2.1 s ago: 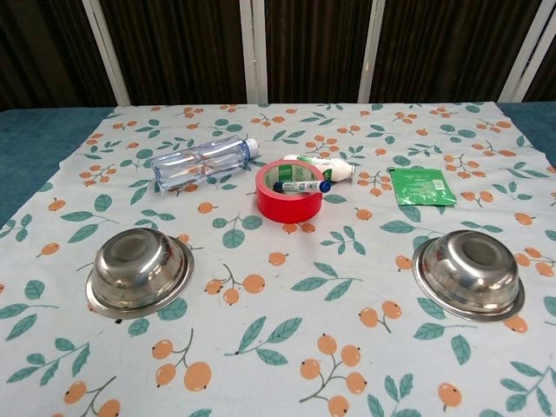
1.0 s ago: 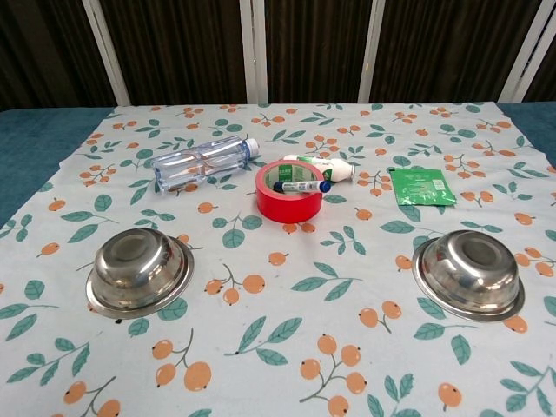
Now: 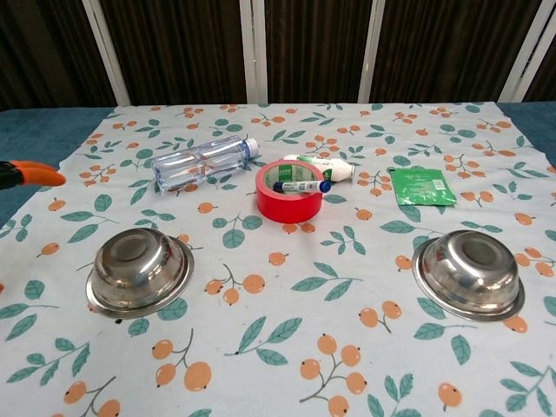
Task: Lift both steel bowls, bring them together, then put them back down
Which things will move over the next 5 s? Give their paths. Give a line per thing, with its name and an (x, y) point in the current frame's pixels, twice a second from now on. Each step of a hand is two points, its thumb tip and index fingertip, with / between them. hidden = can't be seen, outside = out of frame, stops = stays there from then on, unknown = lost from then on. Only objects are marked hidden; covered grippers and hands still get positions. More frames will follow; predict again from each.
steel bowl: (140, 273) (140, 273) (140, 273) (139, 274) (137, 277) (132, 270) (115, 222) (87, 147) (86, 128) (84, 122) (84, 122)
left robot hand: (2, 288)/(63, 181) (73, 298)/(138, 203) (115, 316)/(179, 225) (122, 319)/(185, 228) (127, 318)/(188, 231) (123, 308)/(181, 231) (107, 263)/(160, 182) (83, 190)/(133, 101) (82, 170)/(131, 77) (80, 164)/(129, 69) (81, 164)/(129, 69)
right robot hand: outside outside outside outside outside outside outside (554, 295)/(533, 206) (510, 316)/(459, 228) (484, 319)/(431, 238) (487, 321)/(436, 241)

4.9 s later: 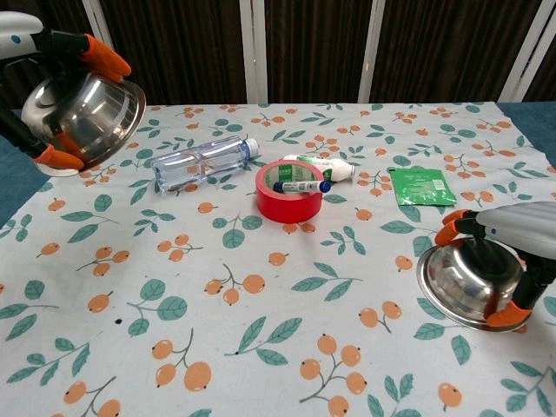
steel bowl: (84, 123) (81, 116) (88, 106) (110, 93) (108, 66) (112, 43) (139, 51) (168, 56) (195, 63) (216, 73) (209, 69)
steel bowl: (473, 284) (470, 283) (463, 241) (472, 120) (487, 28) (469, 26) (435, 39) (399, 44) (357, 57) (310, 80) (293, 87)
left robot hand: (82, 165)/(129, 71) (80, 158)/(125, 63) (87, 149)/(129, 49) (108, 136)/(143, 31) (110, 100)/(134, 13) (118, 75)/(131, 0) (152, 96)/(161, 0) (184, 111)/(190, 0) (213, 123)/(218, 0) (238, 137)/(240, 0) (236, 132)/(225, 0)
right robot hand: (488, 321)/(437, 241) (483, 321)/(433, 242) (473, 276)/(431, 197) (473, 147)/(453, 78) (495, 31)/(486, 0) (489, 15)/(474, 0) (446, 37)/(437, 0) (400, 48)/(399, 0) (351, 68)/(357, 0) (298, 95)/(307, 9) (271, 109)/(288, 23)

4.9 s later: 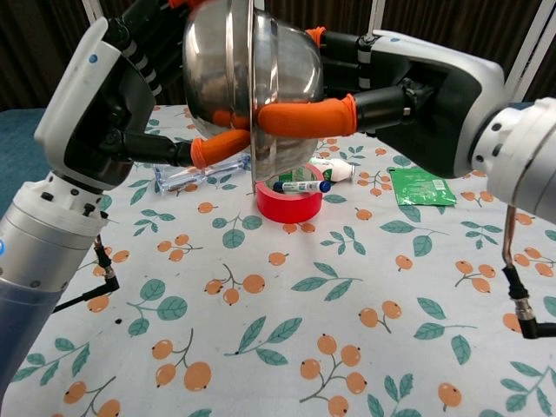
steel bowl: (221, 74) (164, 50) (176, 71) (211, 88) (190, 77) (139, 51) (113, 120) (99, 193) (102, 220) (105, 233) (106, 238)
steel bowl: (285, 94) (328, 60) (324, 62) (298, 89) (323, 73) (422, 50) (463, 107) (484, 168) (517, 197) (537, 216) (540, 237)
left robot hand: (248, 137)/(237, 0) (189, 109)/(178, 0) (196, 135)/(194, 0) (235, 157)/(236, 1) (212, 146)/(213, 0) (152, 110)/(166, 0) (111, 168)/(151, 79) (87, 233)/(146, 155) (90, 256)/(149, 184) (94, 269)/(156, 193) (96, 274)/(160, 194)
right robot hand: (260, 118)/(278, 29) (314, 74)/(326, 0) (311, 69)/(323, 0) (280, 106)/(293, 26) (311, 88)/(321, 7) (430, 82)/(417, 0) (488, 148)/(430, 62) (518, 209)/(432, 128) (548, 231)/(466, 162) (554, 250)/(487, 185) (554, 272)/(493, 205)

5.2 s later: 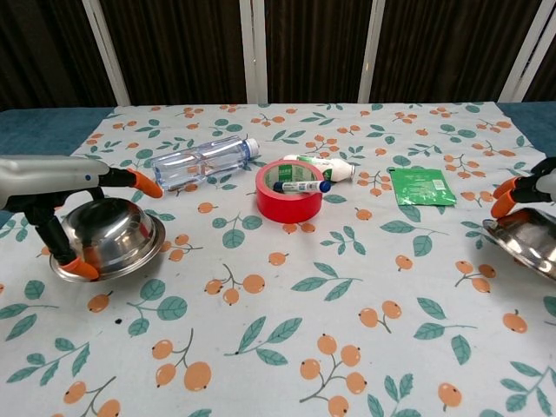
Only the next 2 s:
steel bowl: (107, 240) (118, 259) stops
steel bowl: (539, 245) (531, 265) stops
left robot hand: (96, 275)/(161, 195) (88, 269)/(157, 185) (54, 231)/(123, 141) (0, 187)/(69, 92) outside
right robot hand: (554, 281)/(493, 214) (554, 268)/(486, 195) (554, 200)/(510, 127) (554, 135)/(544, 63) outside

